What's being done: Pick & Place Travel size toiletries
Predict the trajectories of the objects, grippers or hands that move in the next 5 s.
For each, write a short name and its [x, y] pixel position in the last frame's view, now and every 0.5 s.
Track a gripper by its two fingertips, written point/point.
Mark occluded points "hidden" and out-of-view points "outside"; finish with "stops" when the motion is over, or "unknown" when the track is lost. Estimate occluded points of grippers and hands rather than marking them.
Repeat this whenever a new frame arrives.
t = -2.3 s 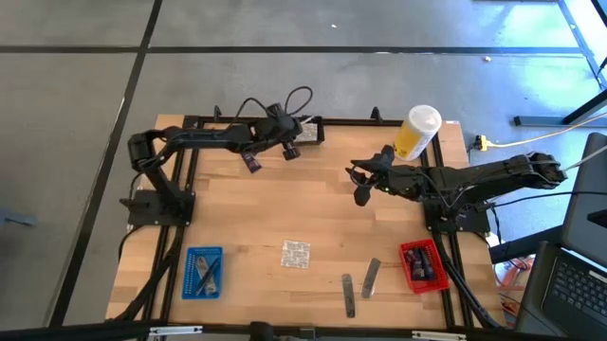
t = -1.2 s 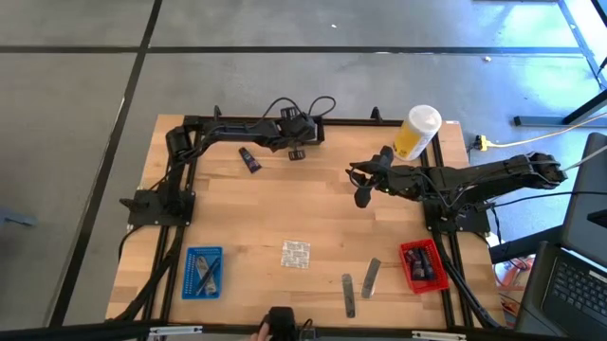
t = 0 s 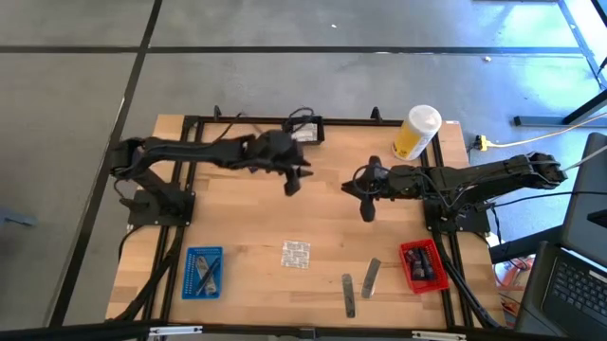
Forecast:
robot's left gripper: [311, 165]/[313, 172] [299, 188]/[299, 197] [293, 190]/[293, 199] stops
robot's right gripper: [341, 188]/[342, 185] [340, 191]/[340, 189] [340, 191]/[340, 188] [340, 190]/[340, 189] [339, 192]/[341, 187] [339, 194]/[341, 185] [340, 190]/[340, 189] [339, 194]/[341, 185] [347, 230]/[344, 220] [345, 226]/[344, 223] [344, 223]/[342, 216]

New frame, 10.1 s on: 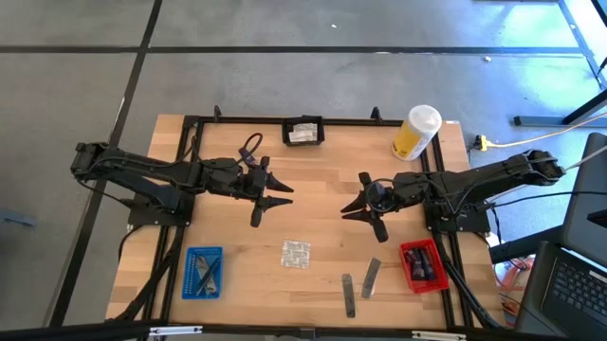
robot's right gripper: [342, 217]/[341, 212] [342, 216]/[341, 213] [342, 217]/[341, 212] [342, 218]/[341, 211] [342, 218]/[341, 211] [342, 217]/[341, 212] [342, 216]/[341, 212] [342, 217]/[341, 212] [341, 216]/[340, 208] [339, 224]/[339, 218] [347, 237]/[347, 237]

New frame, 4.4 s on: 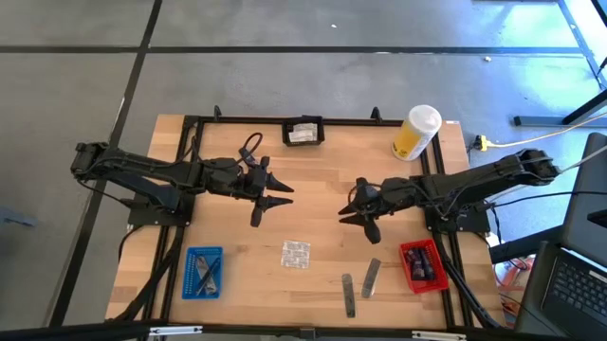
robot's right gripper: [339, 221]/[338, 214] [345, 233]/[345, 232] [349, 255]/[349, 254] [366, 268]/[361, 259] [379, 274]/[370, 260] [379, 269]/[371, 258] [379, 268]/[373, 261] [377, 269]/[375, 267] stops

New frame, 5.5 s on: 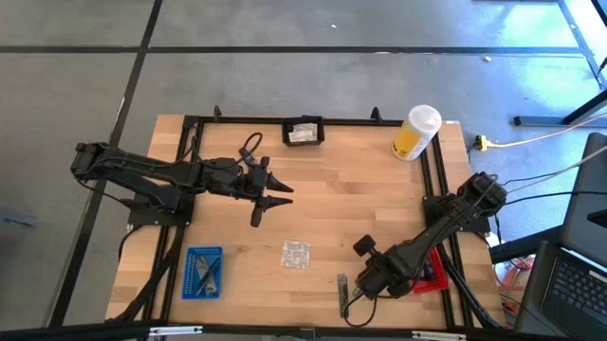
gray nail file: [370, 280] [370, 280] [370, 281] [370, 281] [370, 281] [370, 281] [371, 281] [369, 279] [363, 260] [351, 234] [338, 215]
robot's left gripper: [293, 191]/[293, 200] [293, 192]/[293, 200] [292, 182]/[294, 186] [292, 183]/[293, 192] [292, 185]/[293, 193] [292, 185]/[293, 193] [292, 185]/[293, 193] [292, 185]/[293, 192] [297, 204]/[298, 211] [313, 213]/[314, 220] [319, 212]/[320, 219]
robot's right gripper: [373, 267]/[373, 267] [373, 267]/[373, 267] [377, 290]/[377, 290] [369, 282]/[366, 277] [379, 281]/[369, 264] [380, 279]/[375, 271] [382, 280]/[381, 280] [379, 273]/[379, 273] [374, 252]/[374, 252] [361, 228]/[361, 228] [351, 211]/[351, 211]

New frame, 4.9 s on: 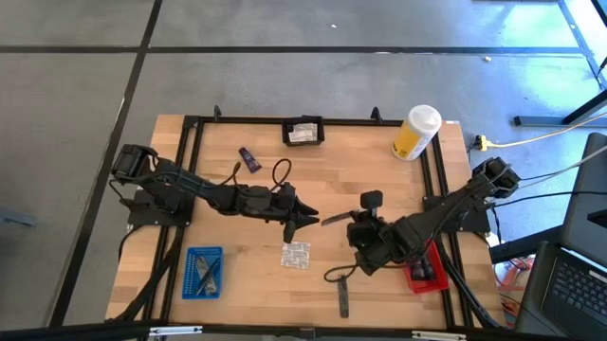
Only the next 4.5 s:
gray nail file: [340, 217] [334, 207] [330, 203] [325, 197] [323, 203] [311, 211] [238, 250] [211, 262] [209, 268] [207, 273]
robot's left gripper: [319, 213]/[320, 220] [319, 209]/[320, 215] [319, 198]/[321, 205] [319, 199]/[320, 204] [319, 202]/[319, 202] [299, 208]/[299, 208] [229, 236]/[229, 237] [204, 250]/[204, 250] [191, 260]/[191, 261] [198, 263]/[198, 264]
robot's right gripper: [352, 213]/[352, 213] [349, 203]/[349, 203] [347, 198]/[347, 198] [343, 192]/[343, 192] [342, 197]/[343, 196] [353, 207]/[356, 196] [351, 206]/[353, 199] stops

